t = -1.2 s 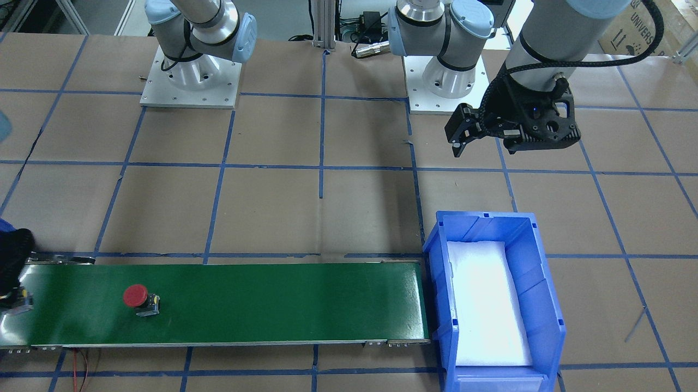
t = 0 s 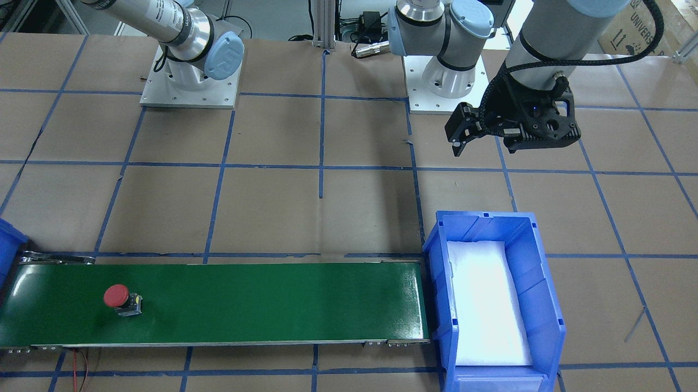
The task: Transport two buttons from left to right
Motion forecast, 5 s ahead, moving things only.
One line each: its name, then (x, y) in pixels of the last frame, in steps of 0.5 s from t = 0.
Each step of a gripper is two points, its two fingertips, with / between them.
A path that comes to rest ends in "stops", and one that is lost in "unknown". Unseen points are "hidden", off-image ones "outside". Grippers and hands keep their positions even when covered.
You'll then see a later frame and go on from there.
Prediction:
red push button: (122, 299) (114, 300) (105, 301) (100, 301) (95, 301) (87, 301) (80, 302) (75, 303) (61, 303) (52, 303) hidden
robot's right gripper: outside outside outside outside (57, 268)/(42, 319) (84, 271)/(73, 320) (87, 278)/(77, 324) (76, 287)/(67, 324) (68, 298)/(64, 316) outside outside

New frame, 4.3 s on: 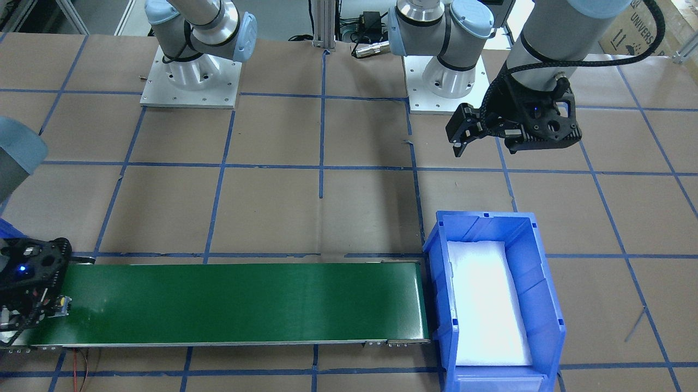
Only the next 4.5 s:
robot's right gripper: (17, 293)/(9, 312) outside outside outside outside outside outside (126, 111)/(61, 131) (200, 125)/(136, 134) (191, 141)/(124, 144)

